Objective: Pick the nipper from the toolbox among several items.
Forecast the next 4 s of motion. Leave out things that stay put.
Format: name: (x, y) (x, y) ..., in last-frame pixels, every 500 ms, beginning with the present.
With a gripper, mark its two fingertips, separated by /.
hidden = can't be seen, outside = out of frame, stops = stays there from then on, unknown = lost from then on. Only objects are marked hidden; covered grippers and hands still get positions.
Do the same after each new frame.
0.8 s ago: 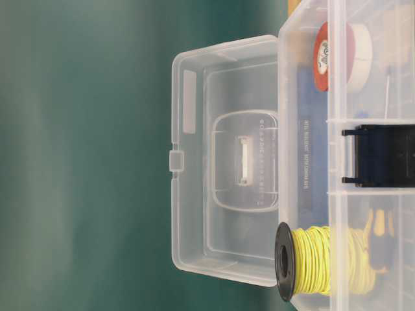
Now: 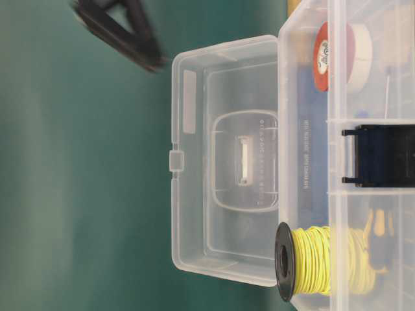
blue-handled nipper pliers: (367, 166) (367, 166) (367, 166) (352, 165) (259, 157) (316, 165) hidden hidden hidden
black robot gripper: (158, 70)/(165, 62) (233, 100)/(235, 94) (308, 129)/(305, 127) (353, 153)/(346, 153) (258, 136)/(253, 135) (320, 134)/(311, 132) (402, 132)/(394, 133) (414, 120)/(414, 125) outside

